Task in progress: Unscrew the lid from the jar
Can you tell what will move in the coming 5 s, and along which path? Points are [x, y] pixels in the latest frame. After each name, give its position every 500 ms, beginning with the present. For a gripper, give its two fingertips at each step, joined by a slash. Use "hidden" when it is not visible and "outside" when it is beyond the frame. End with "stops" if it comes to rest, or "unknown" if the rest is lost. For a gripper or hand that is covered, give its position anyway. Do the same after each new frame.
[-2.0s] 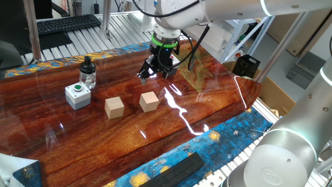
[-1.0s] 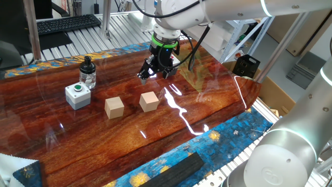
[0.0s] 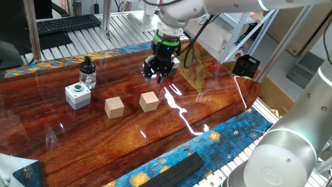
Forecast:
gripper: [147, 84]/[158, 83] [152, 84]/[153, 84] [150, 85]/[150, 85] [144, 84]/[144, 84] [134, 81]/[134, 81] [128, 78]/[128, 78] [120, 76]/[120, 76] stops

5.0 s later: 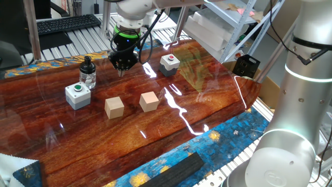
gripper: [120, 76]/[120, 76] [118, 75]/[118, 75] [111, 69]/[111, 69] [102, 63]/[102, 63] [99, 59]/[99, 59] [95, 57]/[95, 57] [94, 56]/[94, 56] [93, 56]/[94, 56] [87, 55]/[95, 58] [82, 55]/[95, 60] [81, 57]/[94, 62]

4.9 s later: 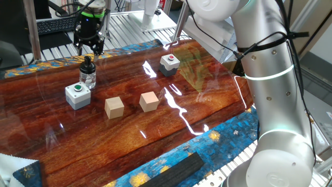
gripper: [81, 57]/[94, 62] [81, 58]/[94, 63] [81, 60]/[94, 64] [82, 61]/[93, 64] [83, 61]/[92, 64] [83, 61]/[91, 64] [85, 60]/[91, 65] stops

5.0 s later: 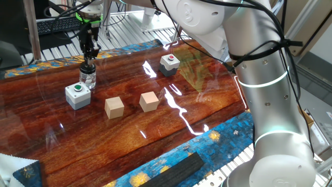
black jar lid with white spoon: [88, 67] [88, 67] [88, 67] [88, 67] [87, 67] [87, 67] [87, 65] [86, 62] [87, 58] [89, 55] [91, 52]
gripper: [87, 61]/[90, 64] [87, 61]/[90, 64] [87, 61]/[90, 63] [86, 61]/[91, 63] [85, 61]/[91, 63] [85, 62]/[91, 62] [83, 60]/[89, 60] [83, 57]/[89, 58] [84, 53]/[90, 53] [87, 50]/[93, 50] [89, 45]/[95, 46]

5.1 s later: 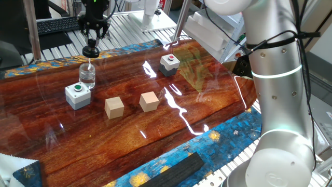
black jar lid with white spoon: [91, 51] [99, 48] [105, 50] [111, 56] [116, 61] [123, 67] [126, 71] [143, 85] [146, 89] stops
gripper: [91, 44]/[96, 46] [98, 42]/[104, 44] [104, 44]/[109, 45] [108, 50]/[114, 50] [116, 58]/[121, 58] [122, 63]/[127, 63] [120, 64]/[128, 64] [117, 63]/[134, 63] [116, 67]/[138, 65] [115, 70]/[136, 67] [116, 71]/[134, 68]

